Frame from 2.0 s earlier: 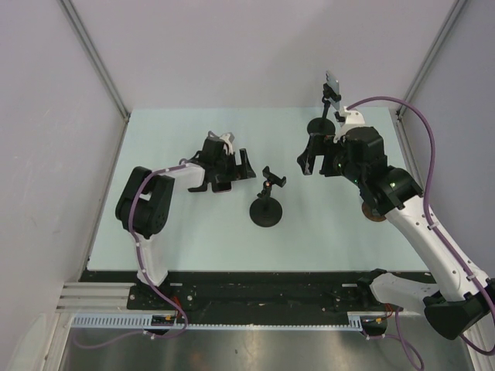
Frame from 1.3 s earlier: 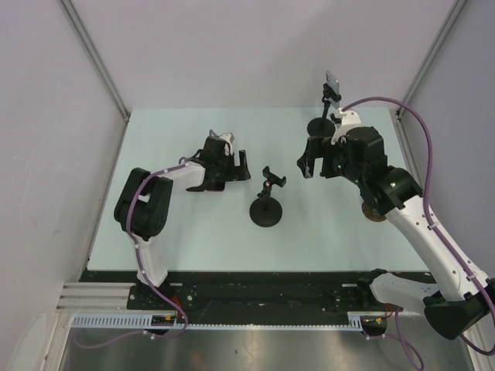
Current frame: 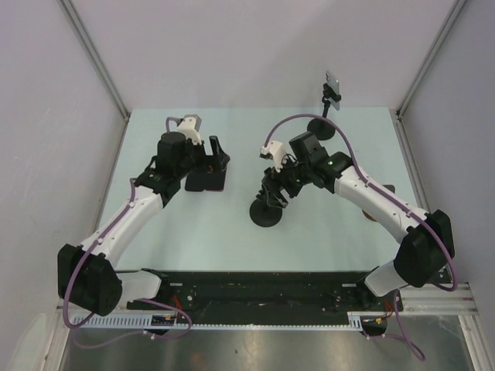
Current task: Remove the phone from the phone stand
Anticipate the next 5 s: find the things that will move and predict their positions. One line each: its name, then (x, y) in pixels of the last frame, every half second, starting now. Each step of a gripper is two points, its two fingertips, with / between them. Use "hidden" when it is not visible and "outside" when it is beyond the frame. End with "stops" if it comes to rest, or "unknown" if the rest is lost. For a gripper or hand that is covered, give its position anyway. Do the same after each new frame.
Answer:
black round-base phone stand: (268, 199) (267, 199) (281, 189) (328, 180) (384, 174) (383, 171) (378, 171) stops
robot's left gripper: (204, 156)/(228, 157) (185, 167)/(211, 169) (183, 168)/(210, 170) (184, 168)/(210, 170) (186, 168)/(212, 171) (187, 168)/(214, 171) (188, 169)/(214, 172) (188, 170)/(215, 173) (187, 173)/(213, 177) (173, 174)/(200, 175) (173, 176)/(200, 177)
robot's right gripper: (268, 203)/(279, 186) (269, 204)/(277, 194) (279, 192)/(279, 192) (343, 170)/(343, 169) (384, 170)/(385, 170) (380, 167)/(380, 167) (376, 167)/(377, 167) (366, 151)/(389, 155) (344, 109)/(368, 107) (326, 92)/(346, 88) (326, 90)/(334, 88)

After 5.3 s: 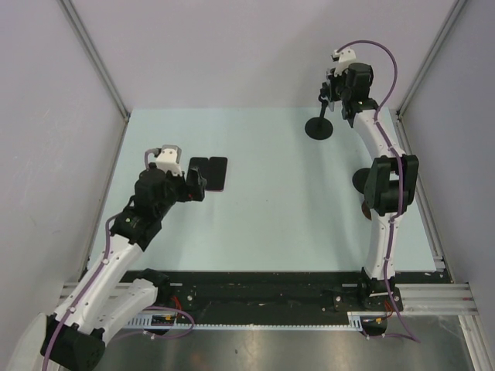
black round-base phone stand: (321, 114) (297, 140) (279, 182) (272, 195) (272, 196) (271, 196) (271, 196) (272, 198) (269, 199) (289, 195) (292, 195)
silver-backed smartphone: (330, 90) (304, 116) (286, 154) (279, 172) (278, 174) (277, 173) (278, 175) (281, 178) (283, 177) (300, 172) (301, 173)
robot's left gripper: (177, 177)/(204, 180) (197, 173)/(222, 180) (232, 160)/(254, 173) (259, 169)/(277, 187) (270, 175)/(280, 185) (275, 180)/(280, 186) (274, 181)/(278, 187) (274, 183)/(279, 188) (272, 185)/(277, 189) (249, 188)/(251, 188) (267, 180)/(279, 196)
robot's right gripper: (331, 85)/(331, 85) (304, 110)/(305, 109) (286, 148)/(286, 148) (279, 168)/(279, 168) (279, 171)/(280, 170) (276, 172)/(284, 168) (274, 169)/(278, 167) (278, 170)/(279, 170) (282, 170)/(282, 169) (303, 167)/(304, 167) (297, 169)/(297, 168)

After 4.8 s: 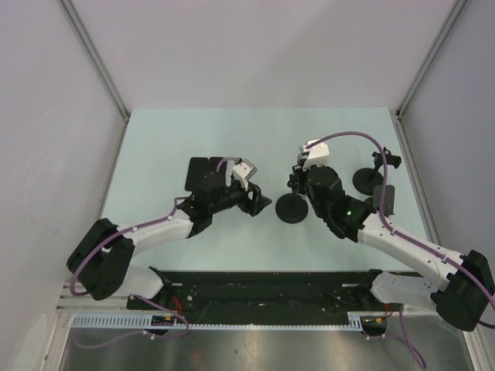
black round-base phone stand: (295, 194) (287, 197) (287, 197) (286, 198) (287, 199) (287, 199) (287, 199) (285, 198) (283, 197) (285, 199) (286, 200)
silver-backed smartphone: (304, 172) (296, 175) (295, 175) (295, 175) (294, 176) (293, 177) (293, 177) (292, 177) (290, 175) (294, 176) (297, 171)
robot's left gripper: (258, 187)/(271, 199) (280, 179)/(291, 195) (286, 183)/(293, 195) (290, 189)/(291, 190) (290, 190)/(291, 190) (290, 191)/(290, 191) (290, 191)/(291, 192) (289, 190)/(289, 190) (285, 187)/(285, 188) (289, 192)/(289, 192) (290, 191)/(290, 192)
robot's right gripper: (300, 168)/(301, 168) (292, 171)/(293, 170) (290, 171)/(291, 171) (292, 171)/(293, 170) (292, 171)/(293, 171) (292, 172)/(293, 172) (291, 173)/(292, 173) (293, 170)/(294, 170) (290, 169)/(291, 168) (293, 172)/(294, 171) (297, 165)/(298, 165)

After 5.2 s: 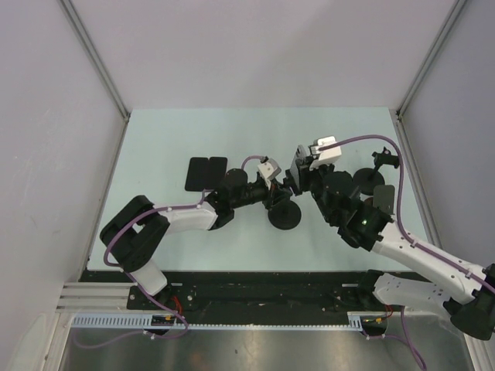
silver-backed smartphone: (298, 168) (307, 158) (310, 153) (298, 152) (280, 159) (269, 163) (266, 164) (265, 164) (256, 158) (240, 158) (234, 167)
robot's left gripper: (290, 191)/(290, 192) (283, 187)/(288, 193) (242, 170)/(264, 184) (206, 157)/(234, 171) (208, 160)/(235, 177) (245, 168)/(266, 195) (253, 163)/(275, 185) (262, 169)/(268, 174) (258, 170)/(258, 170) (227, 162)/(227, 162) (235, 176)/(235, 176)
robot's right gripper: (298, 160)/(299, 159) (311, 146)/(312, 146) (316, 146)/(317, 145) (294, 143)/(295, 143) (278, 148)/(280, 148) (273, 154)/(274, 154) (268, 157)/(269, 157) (267, 153)/(268, 154) (260, 144)/(280, 149) (282, 130)/(308, 134) (293, 142)/(318, 145)

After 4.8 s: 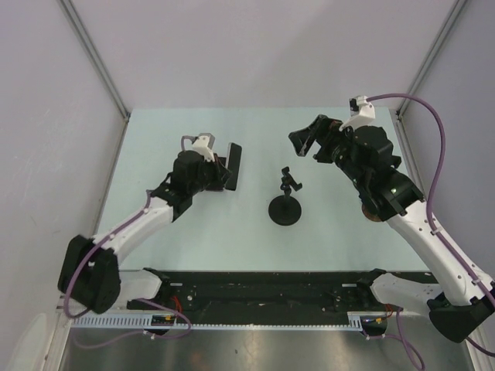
black round-base phone stand: (286, 199) (286, 199) (286, 199) (286, 199) (286, 199) (286, 199) (286, 199) (285, 198) (284, 196) (298, 182) (348, 142)
robot's left gripper: (230, 172)/(230, 172) (236, 175)/(236, 175) (233, 173)/(235, 172) (222, 172)/(232, 169) (250, 167)/(266, 165) (247, 175)/(264, 174) (243, 166)/(261, 165) (212, 148)/(234, 146) (188, 154)/(214, 155) (160, 167)/(189, 164) (126, 189)/(156, 179)
robot's right gripper: (291, 134)/(317, 137) (294, 151)/(318, 153) (291, 156)/(315, 158) (286, 157)/(310, 159) (288, 154)/(311, 157) (287, 160)/(311, 160) (285, 186)/(305, 175) (278, 199)/(292, 184) (285, 197)/(287, 194) (300, 170)/(304, 168) (355, 132)/(360, 133)

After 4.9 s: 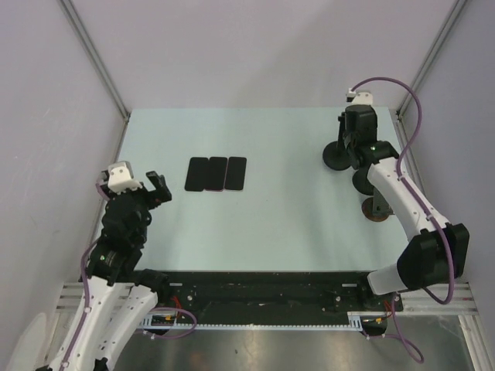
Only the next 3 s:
black round-base phone stand: (342, 142) (365, 140) stops
robot's left gripper: (131, 184)/(161, 175) (126, 195)/(156, 184) (125, 194)/(154, 183) (116, 196)/(145, 184) (87, 203)/(119, 189) (78, 205)/(111, 190) (99, 198)/(132, 188)
robot's right gripper: (346, 135)/(350, 135) (368, 128)/(373, 129) (372, 128)/(377, 129) (371, 106)/(399, 117) (418, 140)/(453, 157) (409, 187)/(444, 201) (412, 197)/(446, 211)

